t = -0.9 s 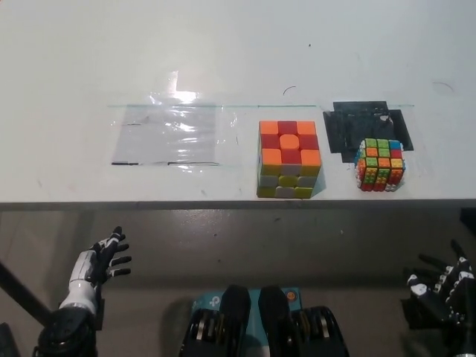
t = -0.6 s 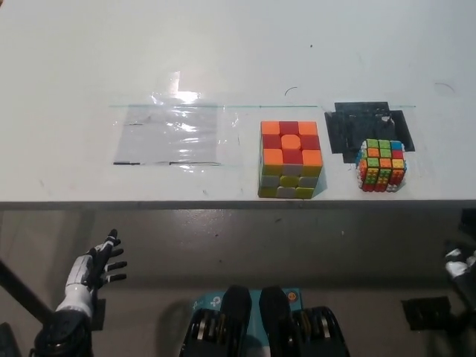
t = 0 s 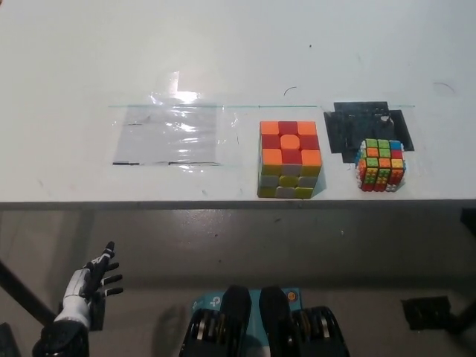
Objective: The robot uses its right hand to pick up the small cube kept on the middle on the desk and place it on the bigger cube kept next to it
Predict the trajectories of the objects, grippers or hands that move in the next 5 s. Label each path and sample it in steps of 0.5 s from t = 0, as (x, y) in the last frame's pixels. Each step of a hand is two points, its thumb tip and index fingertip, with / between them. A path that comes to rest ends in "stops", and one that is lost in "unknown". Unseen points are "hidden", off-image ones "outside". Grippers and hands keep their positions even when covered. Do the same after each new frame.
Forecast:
small multicoloured puzzle cube: (381, 165) (381, 165) (381, 165) (384, 160) (383, 166) (384, 169) (385, 165) (377, 144) (347, 107) (308, 101) (289, 121)
left robot hand: (112, 242)/(114, 254) (110, 242)/(115, 256) (109, 237)/(118, 254) (107, 232)/(114, 249) (98, 221)/(112, 242) (92, 219)/(113, 242) (92, 218)/(113, 240) (91, 218)/(111, 241) (90, 223)/(110, 246) (90, 228)/(110, 251) (89, 228)/(109, 250)
right robot hand: outside (375, 159)/(418, 61) (347, 177)/(366, 97) (353, 187)/(360, 111) (361, 199)/(354, 127) (354, 187)/(361, 142) (356, 179)/(364, 150) (351, 158)/(357, 135) (321, 122)/(325, 98) (274, 113)/(285, 94) (254, 132)/(266, 114)

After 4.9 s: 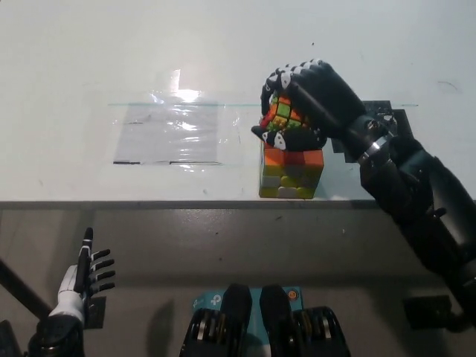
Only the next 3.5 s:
small multicoloured puzzle cube: (286, 118) (300, 134) (287, 134) (281, 134) stops
left robot hand: (89, 228)/(110, 251) (89, 225)/(106, 246) (90, 225)/(106, 246) (90, 228)/(108, 250) (88, 237)/(107, 261) (86, 247)/(105, 271) (84, 252)/(104, 276) (84, 253)/(102, 277)
right robot hand: (252, 129)/(265, 112) (261, 144)/(269, 120) (251, 163)/(247, 95) (251, 167)/(239, 82) (256, 163)/(241, 71) (309, 184)/(313, 92) (376, 224)/(399, 157) (402, 250)/(419, 213)

